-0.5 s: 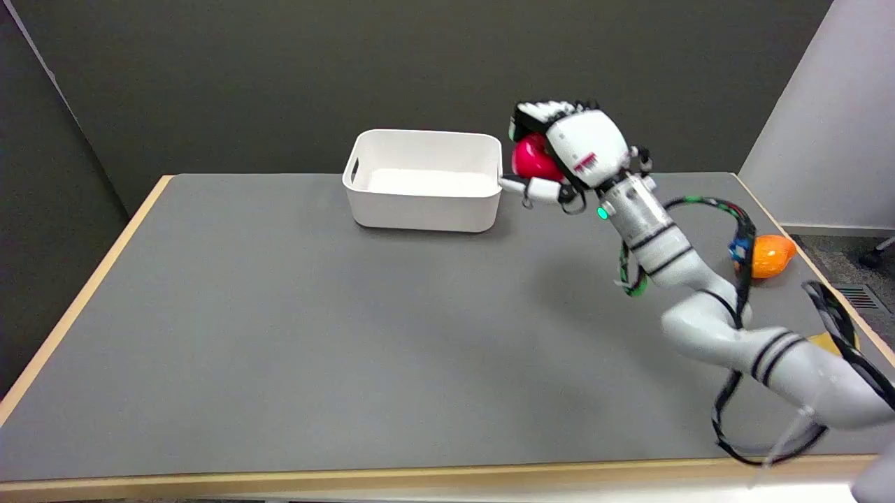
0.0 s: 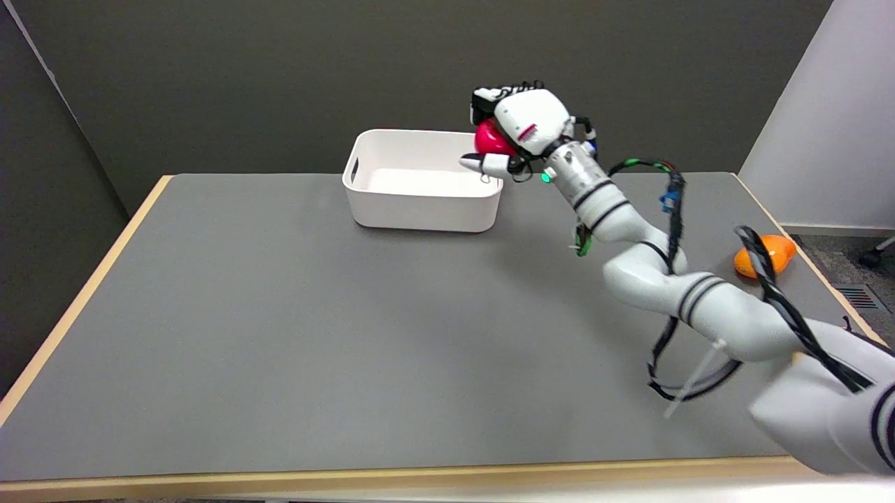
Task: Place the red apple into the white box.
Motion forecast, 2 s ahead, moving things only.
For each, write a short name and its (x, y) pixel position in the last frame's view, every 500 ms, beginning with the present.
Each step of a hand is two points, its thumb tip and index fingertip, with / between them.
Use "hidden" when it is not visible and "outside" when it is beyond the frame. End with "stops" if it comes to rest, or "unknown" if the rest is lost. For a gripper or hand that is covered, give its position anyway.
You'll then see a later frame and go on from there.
red apple: (496, 140) (475, 133) (474, 149) (473, 165) (473, 177)
white robot hand: (461, 159)/(474, 122) (441, 151)/(454, 117) (431, 152)/(439, 106) (422, 153)/(424, 95) (414, 154)/(411, 87)

